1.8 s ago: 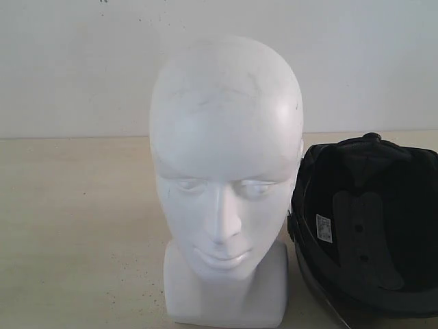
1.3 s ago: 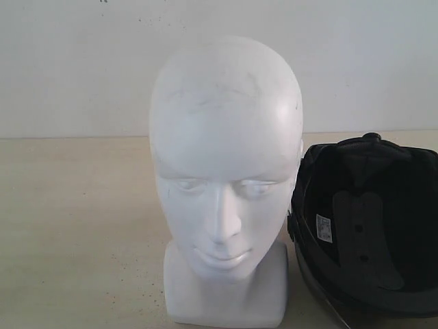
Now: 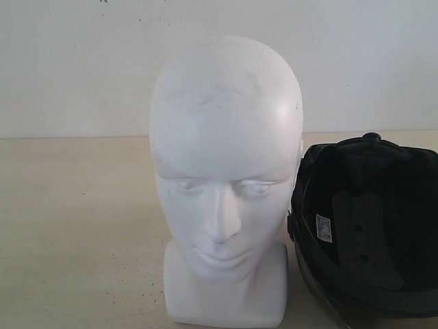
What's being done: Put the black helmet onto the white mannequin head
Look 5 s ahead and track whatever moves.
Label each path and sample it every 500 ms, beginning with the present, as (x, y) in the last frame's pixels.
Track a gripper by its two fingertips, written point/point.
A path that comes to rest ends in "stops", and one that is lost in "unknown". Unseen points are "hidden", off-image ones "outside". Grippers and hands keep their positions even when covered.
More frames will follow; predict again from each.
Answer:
black helmet with tinted visor: (370, 230) (369, 230) (371, 234) (375, 241) (379, 243) (385, 243) (385, 244) stops
right gripper: outside outside outside outside outside outside (366, 223)/(328, 250) (353, 223)/(320, 250) (348, 226)/(320, 252) (346, 230)/(322, 254) (342, 235)/(328, 252)

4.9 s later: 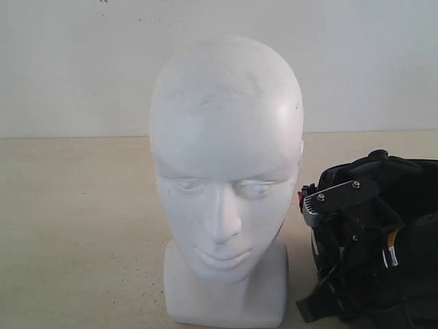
black helmet with tinted visor: (386, 243) (397, 245) (421, 243) (415, 209) (393, 141) (421, 72) (397, 3) hidden hidden (89, 3) (114, 12)
right gripper: (339, 236)/(325, 254) (356, 230)/(342, 247) (421, 199)/(404, 223) outside outside outside outside outside outside outside (222, 0)/(212, 0)

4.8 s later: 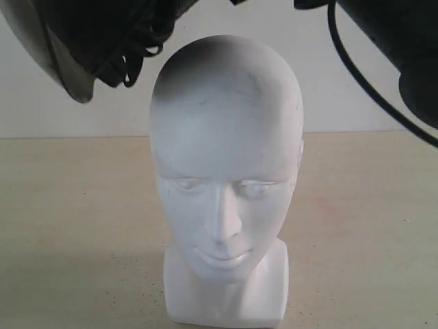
black helmet with tinted visor: (103, 10) (127, 14) (155, 17) (160, 19) (166, 20) (171, 21) (176, 23) (180, 24) (188, 26) (198, 31) (198, 31)
right gripper: outside (227, 0)/(217, 0) (258, 0)/(248, 0) (266, 0)/(256, 0) (275, 0)/(265, 0) (281, 0)/(270, 0) (285, 0)/(275, 0) (290, 0)/(279, 0) (295, 0)/(286, 0) (302, 0)/(292, 10) (302, 0)/(293, 12)

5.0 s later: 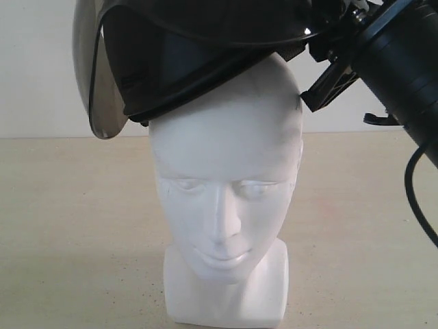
black helmet with tinted visor: (198, 31) (203, 42) (206, 49) (208, 53) (210, 55) (210, 66) (210, 79) (215, 84) (219, 89) stops
right gripper: (302, 0)/(293, 12) (306, 0)/(295, 28) (310, 0)/(297, 40) (312, 0)/(299, 50) (315, 0)/(301, 55) (313, 11)/(300, 71) (314, 32)/(301, 93) (327, 54)/(305, 110) (340, 77)/(309, 127) (342, 84)/(312, 134) (343, 94)/(313, 146)

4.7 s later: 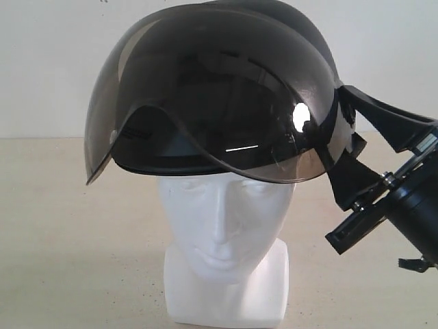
black helmet with tinted visor: (218, 91) (217, 92) (216, 92) (219, 93) (228, 93) stops
right gripper: (342, 87)/(313, 137) (343, 99)/(313, 151) (344, 111)/(313, 166) (348, 123)/(314, 179) (364, 126)/(325, 183) (409, 100)/(372, 158) (383, 134)/(371, 158) outside outside outside outside

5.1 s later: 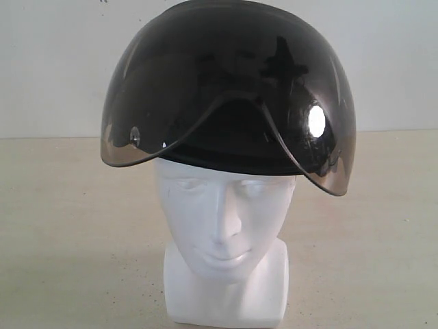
black helmet with tinted visor: (229, 93) (229, 93) (229, 93) (229, 93) (229, 93) (229, 93) (228, 93) (230, 94) (231, 104) (231, 117) (232, 128)
right gripper: outside outside outside (386, 14)/(387, 29) outside (294, 0)/(296, 9) (284, 0)/(287, 10) (266, 0)/(269, 8) (260, 5)/(263, 20) (259, 11)/(262, 38) (238, 70)/(240, 97)
left gripper: outside outside outside outside outside (162, 0)/(159, 2) outside (171, 0)/(167, 21) (177, 11)/(173, 33) (184, 25)/(181, 49) (185, 73)/(179, 98)

